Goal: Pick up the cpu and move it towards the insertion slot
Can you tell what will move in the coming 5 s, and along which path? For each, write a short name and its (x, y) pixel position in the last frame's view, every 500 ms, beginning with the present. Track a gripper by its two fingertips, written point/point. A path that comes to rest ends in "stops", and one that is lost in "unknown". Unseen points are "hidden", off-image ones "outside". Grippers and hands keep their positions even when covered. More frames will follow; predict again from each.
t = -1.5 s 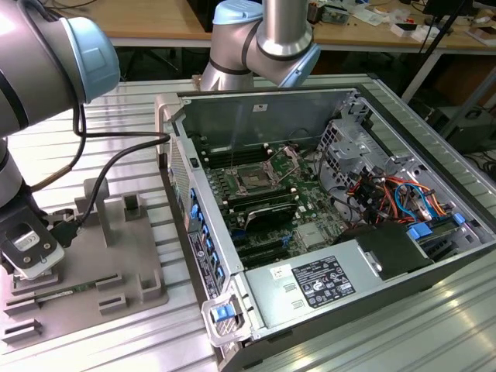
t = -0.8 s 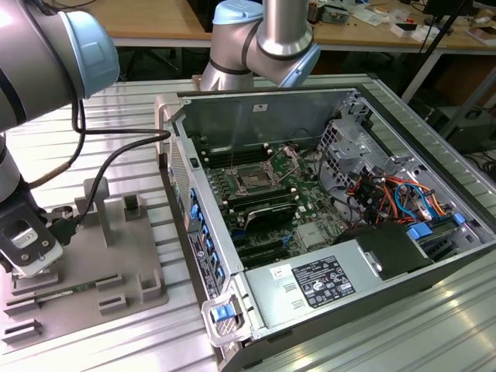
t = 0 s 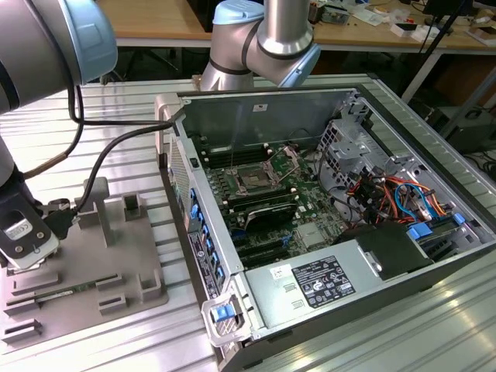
silver square CPU: (26, 257) (26, 256) (25, 255) (24, 254) (24, 253) (23, 252) (22, 251) (22, 251) (21, 251) (20, 249) (18, 247)
gripper: (49, 250)/(12, 259) (48, 249)/(11, 258) (48, 248)/(10, 257) (47, 248)/(9, 256) (47, 247)/(9, 255) (46, 246)/(8, 254) (46, 244)/(7, 253) (45, 244)/(7, 253) (45, 244)/(6, 253) (44, 243)/(5, 251) (43, 240)/(3, 249)

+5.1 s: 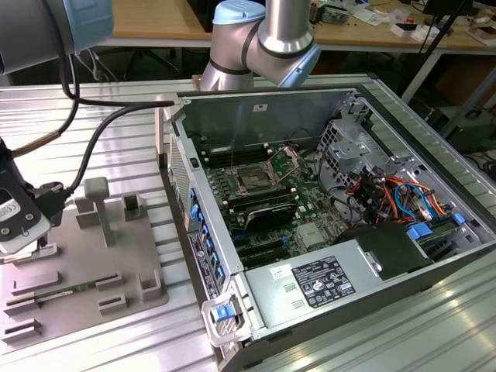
silver square CPU: (18, 246) (17, 245) (16, 245) (16, 244) (15, 242) (14, 241) (13, 240) (12, 239) stops
gripper: (42, 239)/(2, 248) (41, 237)/(0, 246) (41, 237)/(0, 246) (40, 237)/outside (39, 235)/outside (39, 235)/outside (39, 234)/outside (37, 232)/outside stops

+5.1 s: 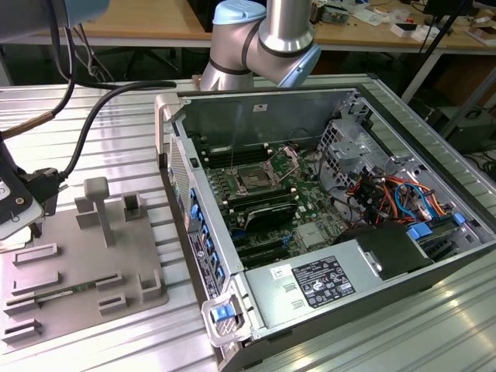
silver square CPU: (10, 236) (10, 236) (10, 236) (10, 235) (9, 235) (9, 234) (8, 233) (6, 230) stops
gripper: (36, 230)/outside (36, 230)/outside (36, 230)/outside (36, 230)/outside (36, 230)/outside (35, 229)/outside (33, 225)/outside (31, 222)/outside stops

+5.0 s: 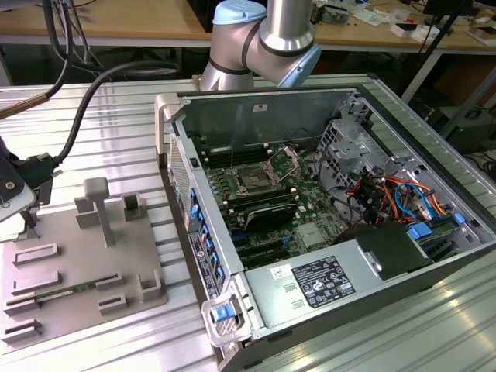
silver square CPU: (4, 228) (2, 225) (1, 223) (0, 220) (0, 217) (0, 214) (0, 212) (0, 212) (0, 211) (0, 208) (0, 205)
gripper: (31, 221)/outside (29, 219)/outside (27, 217)/outside (26, 214)/outside (24, 211)/outside (22, 209)/outside (21, 207)/outside (21, 206)/outside (20, 206)/outside (18, 202)/outside (17, 200)/outside

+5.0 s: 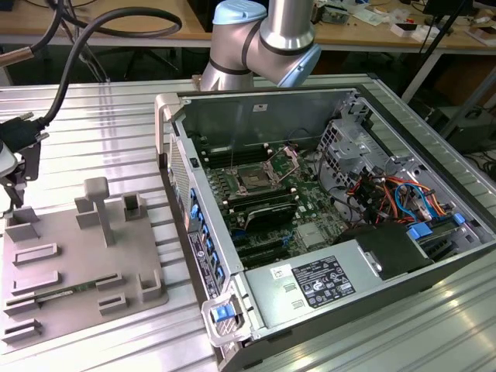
silver square CPU: (0, 205) (0, 202) (0, 199) (0, 197) (0, 194) (0, 191) hidden hidden (0, 185) stops
gripper: (17, 200)/outside (15, 198)/outside (14, 196)/outside (12, 193)/outside (10, 190)/outside (8, 187)/outside (6, 184)/outside (6, 183)/outside (7, 183)/outside (12, 182)/outside (16, 182)/outside

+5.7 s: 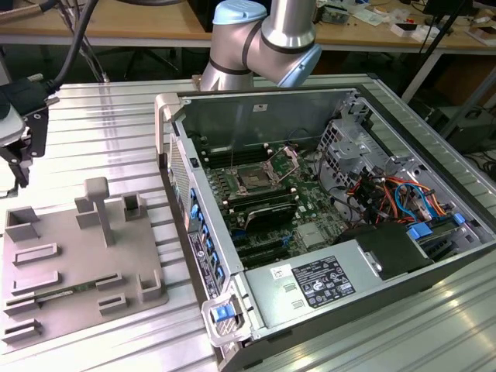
silver square CPU: (0, 183) (0, 182) (3, 181) (9, 180) (14, 179) (19, 178) (24, 177) stops
gripper: (23, 181)/outside (28, 180)/outside (33, 179)/outside (40, 178)/outside (44, 178)/outside (49, 177)/outside (54, 176)/(6, 183) stops

